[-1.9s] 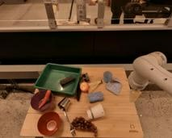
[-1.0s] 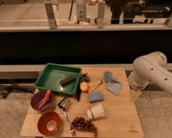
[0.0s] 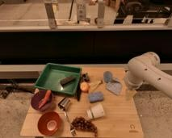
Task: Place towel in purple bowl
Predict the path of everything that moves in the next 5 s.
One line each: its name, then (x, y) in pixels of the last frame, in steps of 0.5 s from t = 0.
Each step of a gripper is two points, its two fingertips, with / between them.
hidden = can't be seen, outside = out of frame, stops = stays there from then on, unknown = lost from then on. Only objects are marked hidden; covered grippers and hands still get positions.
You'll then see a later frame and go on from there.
robot's right gripper: (129, 98)/(124, 79) (126, 97)/(121, 78) (124, 96)/(119, 78) (122, 95)/(118, 78) (122, 95)/(118, 78) (121, 94)/(117, 78) (120, 94)/(118, 77) (120, 93)/(117, 77) (119, 93)/(117, 78) (118, 93)/(116, 78) (118, 94)/(116, 79)

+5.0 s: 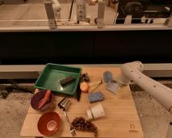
light blue towel: (114, 86) (114, 86) (114, 86) (114, 86) (113, 86) (113, 86) (113, 86) (113, 86) (112, 85) (112, 85) (112, 82)
robot's right gripper: (118, 94)/(116, 79) (117, 94)/(115, 79) (117, 94)/(115, 80) (116, 94)/(115, 80) (116, 95)/(114, 80) (116, 95)/(114, 81) (115, 94)/(114, 81) (115, 94)/(114, 82) (115, 90)/(114, 85) (115, 86)/(115, 85) (116, 82)/(116, 81)

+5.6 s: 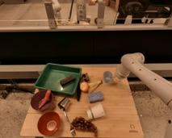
light blue towel: (111, 79) (111, 78) (112, 78) (111, 77) (109, 74) (108, 70) (108, 69) (108, 69) (108, 69) stops
small blue cup: (108, 77) (108, 77) (107, 76) (106, 76) (105, 74) (105, 71) (106, 71) (109, 71) (113, 71) (116, 71) (118, 72)
robot's right gripper: (115, 78)/(115, 77) (113, 76)/(113, 75) (112, 74)/(112, 73) (111, 72)/(111, 71) (110, 70)/(110, 70) (109, 69)/(109, 68) (109, 68)/(109, 67) (108, 67)/(108, 66) (108, 67)/(108, 66) (108, 66)/(108, 65) (108, 65)/(109, 64)

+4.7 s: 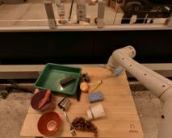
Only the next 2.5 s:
light blue towel: (108, 68) (109, 68) (101, 70) (84, 73) (65, 81) (37, 96)
small blue cup: (117, 71) (119, 72) (118, 70) (119, 66) (114, 62) (110, 60)
robot's right gripper: (108, 65)/(108, 64) (108, 65)/(109, 64) (97, 67)/(97, 66) (80, 71)/(80, 70) (61, 79)/(61, 78) (37, 93)/(36, 92)

